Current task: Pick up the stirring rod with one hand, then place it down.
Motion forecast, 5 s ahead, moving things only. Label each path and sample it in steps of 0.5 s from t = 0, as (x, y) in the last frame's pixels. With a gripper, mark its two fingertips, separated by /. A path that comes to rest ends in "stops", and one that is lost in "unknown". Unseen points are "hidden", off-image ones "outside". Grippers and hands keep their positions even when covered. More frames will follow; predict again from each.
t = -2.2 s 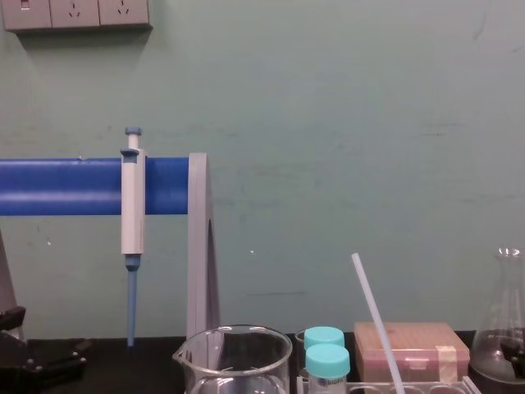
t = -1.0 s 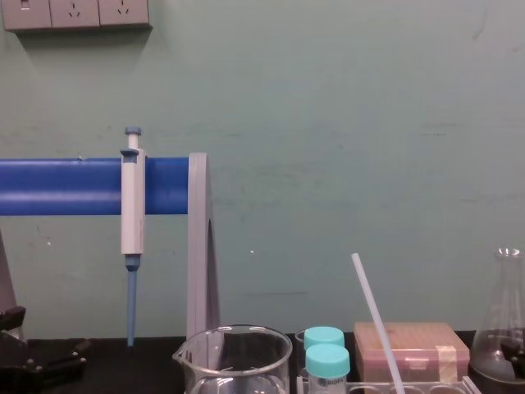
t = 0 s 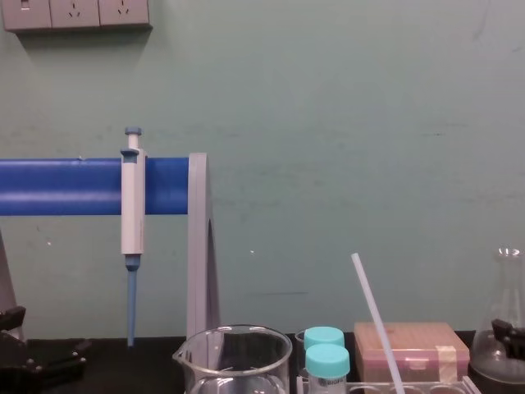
right black gripper: (495, 328)/(523, 293) (451, 313)/(495, 277) (406, 302)/(458, 266) (389, 295)/(438, 261) (372, 293)/(418, 262) (359, 294)/(402, 264) (354, 293)/(395, 265) (351, 293)/(390, 266) (348, 292)/(385, 267) (354, 287)/(377, 272) (365, 283)/(373, 276)

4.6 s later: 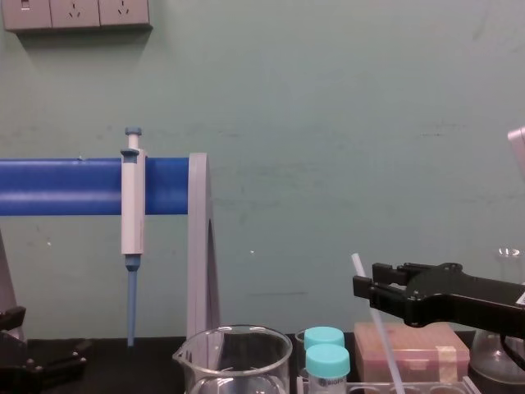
translucent white stirring rod: (389, 355) (396, 355) (396, 355) (398, 340) (394, 308) (389, 263) (400, 232) (413, 224) (424, 229) (429, 232) (429, 233)
right black gripper: (356, 286)/(375, 273) (367, 282)/(372, 277) (367, 282)/(372, 277) (368, 265)/(374, 260) (365, 231)/(372, 225) (363, 185)/(370, 179) (375, 156)/(383, 150) (389, 148)/(397, 142) (400, 152)/(410, 145) (406, 155)/(415, 147) (406, 156)/(416, 149)

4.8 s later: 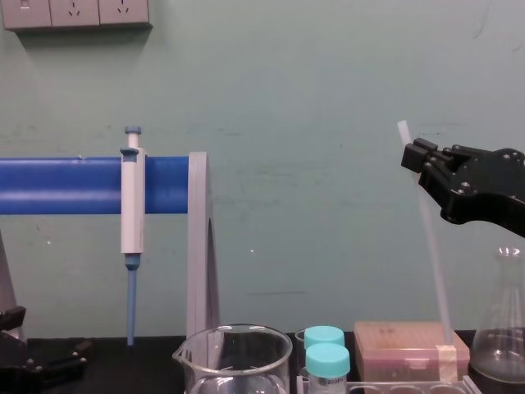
translucent white stirring rod: (429, 233) (429, 234) (429, 234) (429, 234) (429, 234) (429, 234) (429, 234) (425, 236) (414, 241) (405, 252) (396, 265)
right black gripper: (406, 156)/(416, 149) (406, 156)/(415, 149) (405, 156)/(415, 149) (405, 156)/(415, 149) (405, 156)/(415, 149) (405, 156)/(415, 149) (405, 156)/(415, 149) (401, 158)/(411, 150) (388, 163)/(397, 156) (378, 175)/(387, 167) (369, 188)/(378, 180)

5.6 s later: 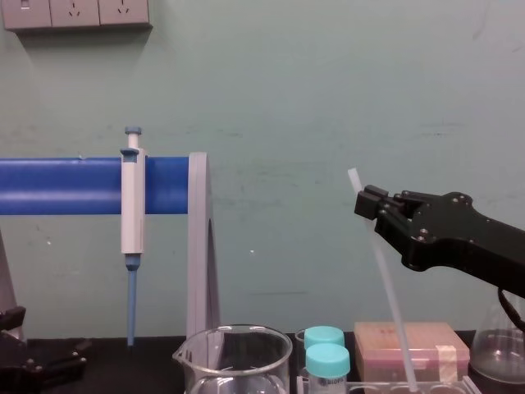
translucent white stirring rod: (386, 280) (386, 286) (382, 298) (378, 312) (375, 322) (374, 340) (376, 343) (377, 352) (378, 361) stops
right black gripper: (358, 204)/(367, 195) (358, 210)/(367, 202) (355, 223)/(363, 214) (350, 237)/(358, 229) (345, 247)/(353, 240) (344, 266)/(351, 259) (344, 270)/(351, 263) (341, 274)/(351, 263) (332, 279)/(354, 256) (330, 274)/(366, 241) (340, 249)/(384, 215)

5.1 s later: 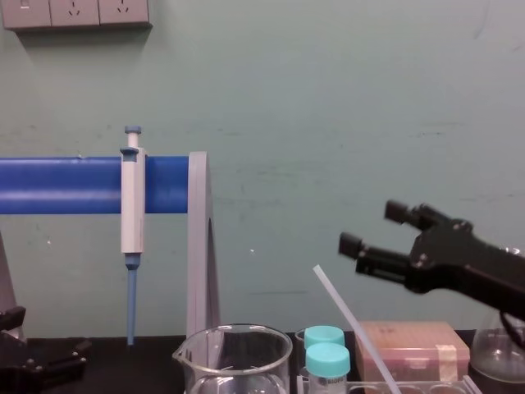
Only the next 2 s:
right black gripper: (342, 244)/(388, 209) (424, 198)/(490, 185) (434, 215)/(501, 204) (445, 233)/(513, 223) (455, 250)/(523, 242)

